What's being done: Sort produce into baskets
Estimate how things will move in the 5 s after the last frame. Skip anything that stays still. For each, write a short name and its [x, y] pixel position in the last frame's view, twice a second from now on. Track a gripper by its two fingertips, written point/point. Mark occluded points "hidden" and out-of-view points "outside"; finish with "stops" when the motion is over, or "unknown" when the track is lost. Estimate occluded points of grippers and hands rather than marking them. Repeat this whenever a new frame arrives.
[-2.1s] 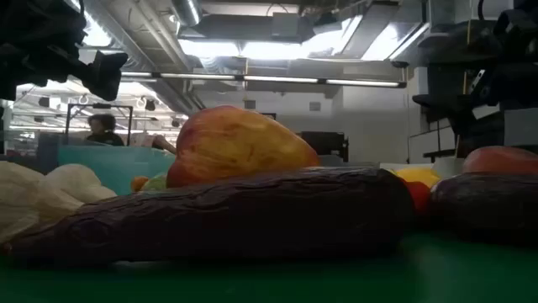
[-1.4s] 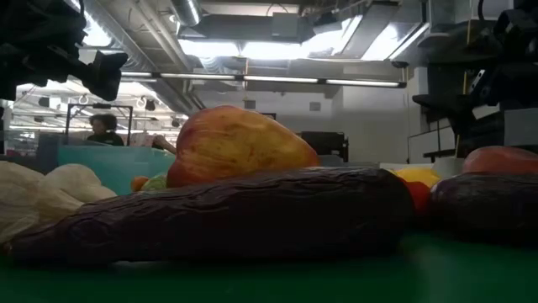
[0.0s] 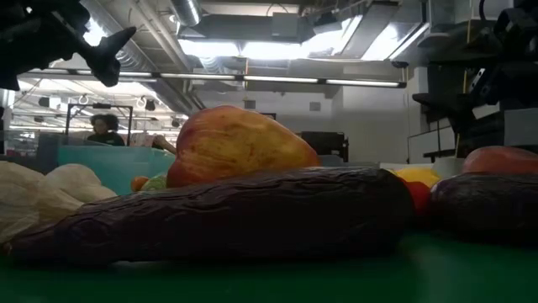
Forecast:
white garlic bulb: [77, 187] [77, 187] [77, 187] [77, 187] [77, 187] [77, 187] [77, 187] [78, 187] [84, 173] [95, 146] [108, 128]
robot's left gripper: [135, 29]/outside [139, 36]/outside [146, 35]/outside [184, 46]/[177, 8] [170, 89]/[157, 52] [108, 139]/[91, 124] [100, 180]/[69, 183] [90, 196]/[60, 203] [84, 194]/[68, 197] [96, 120]/[97, 111] [112, 82]/[127, 81]

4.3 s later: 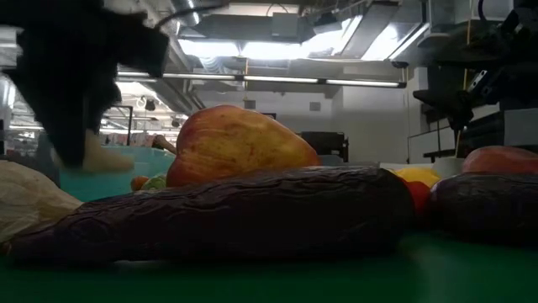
white garlic bulb: [90, 153] [103, 136] [115, 118] [128, 100] [95, 117] hidden hidden hidden hidden hidden hidden
robot's left gripper: [87, 159]/[78, 156] [102, 92]/[116, 88] [124, 84]/[138, 86] [124, 109]/[137, 111] [86, 125]/[100, 128] [77, 121]/[94, 126] [102, 122]/[116, 114] [112, 66]/[115, 1] outside outside outside

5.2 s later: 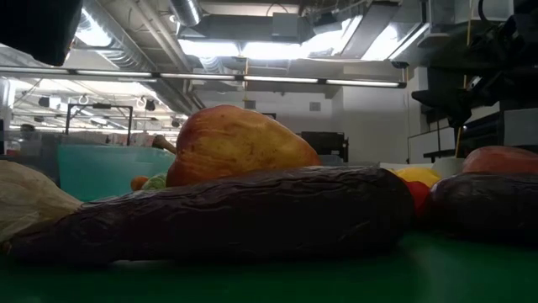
white garlic bulb: hidden hidden [47, 80] [56, 96] [66, 115] [77, 135] [83, 138] hidden [43, 179] stops
robot's left gripper: outside outside [29, 110]/[37, 111] [113, 64]/[128, 64] [65, 115]/[81, 118] [74, 144]/[90, 147] [79, 144]/[98, 147] [102, 144]/[124, 145] [75, 138]/[99, 142] [159, 121]/[177, 113] [156, 162]/[174, 163]

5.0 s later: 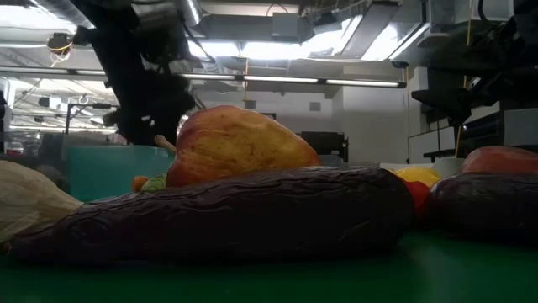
robot's left gripper: [156, 162]/[174, 163] [131, 172]/[149, 177] [137, 156]/[156, 161] [150, 100]/[154, 85] [130, 71]/[126, 41] [121, 100]/[103, 57] [120, 75]/[100, 29] [77, 126]/[50, 95] [67, 157]/[31, 129] [44, 188]/outside [44, 211]/outside
robot's right gripper: [434, 74]/[417, 102] [434, 74]/[417, 102] [434, 74]/[417, 102] [434, 74]/[417, 102] [433, 75]/[416, 103] [429, 88]/[414, 114] [428, 92]/[414, 118] stops

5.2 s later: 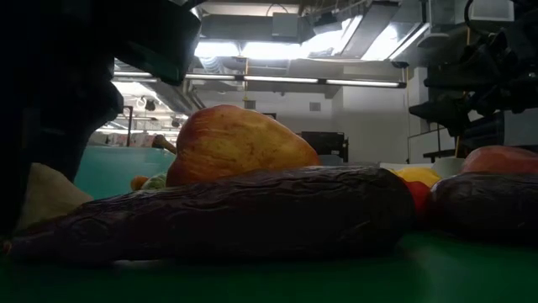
white garlic bulb: [37, 201] [34, 193] [84, 123] [116, 77] [93, 121] hidden hidden hidden hidden hidden hidden
robot's left gripper: [47, 211]/outside [31, 206]/outside [79, 94]/[81, 93] [109, 86]/[124, 90] [82, 137]/[99, 145] [88, 137]/[104, 146] [104, 127]/[128, 136] [209, 83]/[226, 67] [215, 147]/[236, 148] [205, 152]/[227, 160] [188, 159]/[211, 168]

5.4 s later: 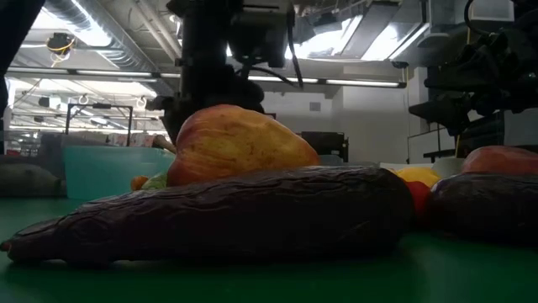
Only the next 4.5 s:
orange carrot: [155, 184] hidden hidden hidden [210, 122] hidden hidden hidden hidden hidden
robot's left gripper: [185, 169]/[208, 180] [174, 181]/[196, 195] [181, 186]/[196, 193] [196, 181]/[205, 185] [234, 114]/[242, 116] [219, 107]/[227, 110] [205, 145]/[212, 147] [204, 149]/[219, 154] [264, 111]/[272, 107] [317, 117]/[320, 115]

